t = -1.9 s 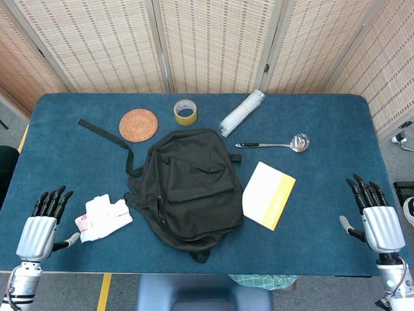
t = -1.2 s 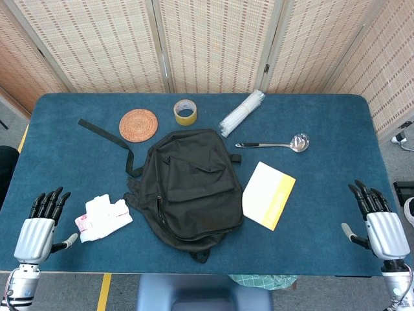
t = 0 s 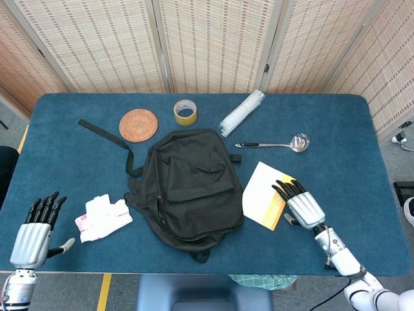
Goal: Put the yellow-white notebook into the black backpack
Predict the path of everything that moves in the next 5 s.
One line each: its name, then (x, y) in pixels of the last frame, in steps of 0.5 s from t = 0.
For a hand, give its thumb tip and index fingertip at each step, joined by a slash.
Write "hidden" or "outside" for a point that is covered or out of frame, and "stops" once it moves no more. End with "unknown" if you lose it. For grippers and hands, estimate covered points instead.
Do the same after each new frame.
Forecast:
yellow-white notebook: (268, 196) (268, 196) (265, 191) (263, 187) (263, 187) (263, 187) (271, 185) (289, 164) (313, 157) (311, 161) (313, 161)
left hand: (74, 238)/(66, 197) (74, 238)/(67, 196) (73, 238)/(65, 196) (72, 238)/(64, 196) (71, 239)/(62, 197) (71, 238)/(62, 196) (79, 233)/(74, 191) (104, 224)/(113, 184) (152, 234)/(173, 200) (186, 246)/(210, 216) (194, 239)/(211, 209)
right hand: (285, 214)/(272, 186) (281, 214)/(268, 186) (276, 209)/(263, 179) (267, 205)/(251, 171) (263, 207)/(247, 184) (263, 207)/(255, 195) (275, 203)/(272, 194) (301, 190)/(301, 185) (324, 191)/(325, 184) stops

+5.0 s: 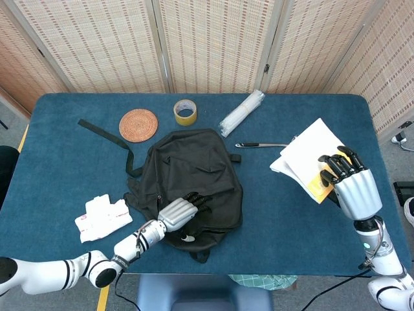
yellow-white notebook: (313, 161) (312, 163) (292, 181) (261, 205) (222, 228) (195, 224) (190, 207) (192, 198) (196, 198) (199, 201) (200, 203)
left hand: (194, 239)/(211, 209) (195, 225)/(202, 200) (193, 204)/(196, 182) (190, 182)/(191, 162) (188, 161)/(192, 144) (189, 161)/(193, 143) (188, 163)/(192, 145) (186, 164)/(190, 147) (183, 165)/(187, 149) (185, 166)/(189, 153) (180, 170)/(186, 151)
right hand: (324, 192)/(326, 185) (323, 193)/(325, 187) (309, 208)/(309, 204) (285, 229)/(285, 227) (246, 245)/(244, 244) (210, 236)/(201, 233) (199, 218)/(188, 214) (196, 207)/(184, 193) (196, 207)/(183, 189) (205, 214)/(189, 195) (214, 220)/(201, 202)

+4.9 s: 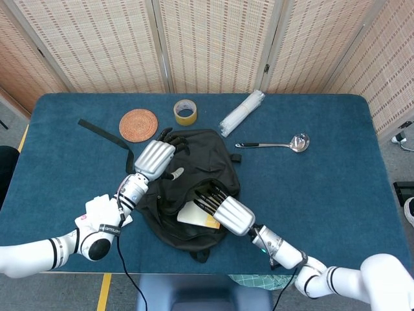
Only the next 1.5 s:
left hand: (183, 168)/(189, 153) (169, 174)/(172, 146) (127, 183)/(127, 157) (71, 206)/(66, 174)
right hand: (208, 218)/(194, 201) (238, 227)/(227, 207) (294, 216)/(281, 184) (337, 216)/(340, 177)

